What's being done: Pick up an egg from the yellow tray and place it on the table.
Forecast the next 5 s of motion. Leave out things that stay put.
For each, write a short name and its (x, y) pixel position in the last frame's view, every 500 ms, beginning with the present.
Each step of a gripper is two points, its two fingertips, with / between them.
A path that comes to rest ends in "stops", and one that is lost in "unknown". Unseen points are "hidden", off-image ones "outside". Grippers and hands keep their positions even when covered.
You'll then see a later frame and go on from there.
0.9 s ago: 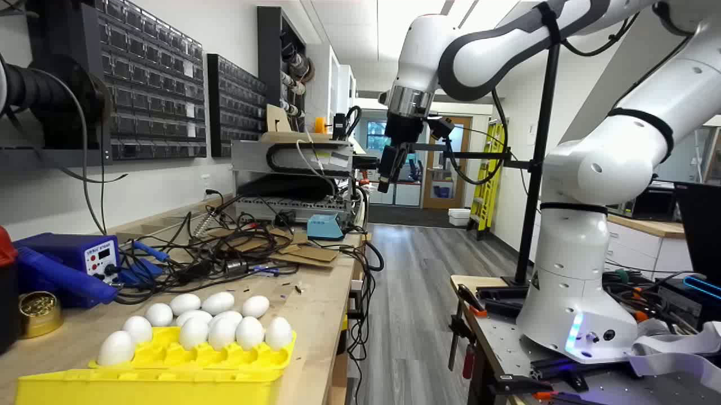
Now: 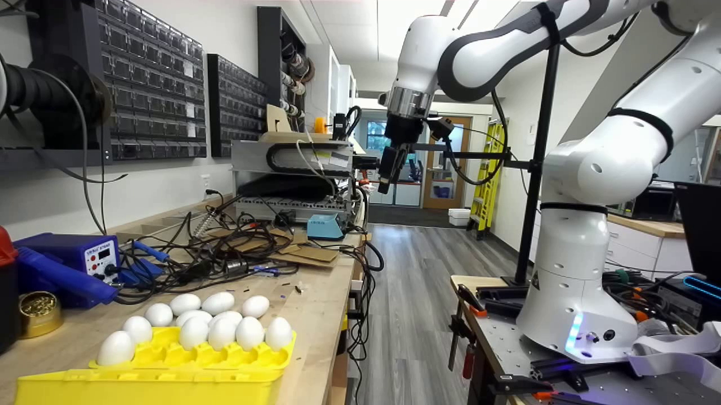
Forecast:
gripper: (392, 182)/(383, 191) (392, 182)/(383, 191) (391, 182)/(382, 192) (382, 193)/(374, 204) (356, 210)/(346, 223) (326, 227)/(312, 244) (321, 229)/(306, 246) (320, 241)/(306, 259) (313, 256)/(298, 276) (303, 273)/(288, 296) (291, 291)/(275, 316)

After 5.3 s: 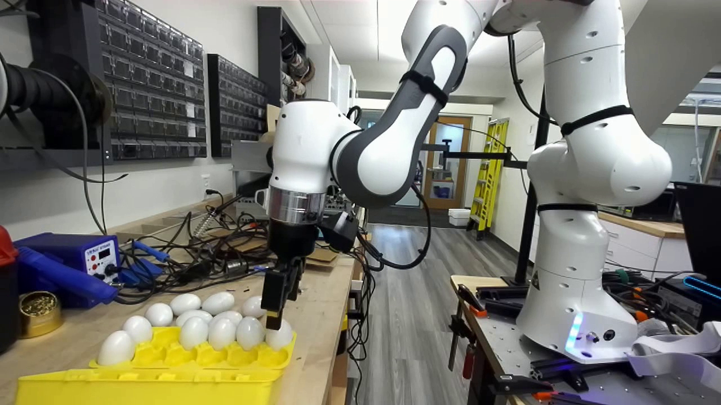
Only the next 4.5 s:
white egg: (278, 334) (278, 334) (278, 334) (277, 333) (276, 320) (276, 304) (275, 288) (290, 309) (285, 314) (273, 307)
gripper: (289, 299)/(273, 325) (292, 308)/(277, 336) (283, 322)/(272, 342) (280, 325)/(271, 339) (271, 308)/(262, 321) (266, 285)/(256, 295) (278, 278)/(268, 288) (293, 300)/(285, 312) (288, 304)/(280, 317) (285, 290)/(269, 313)

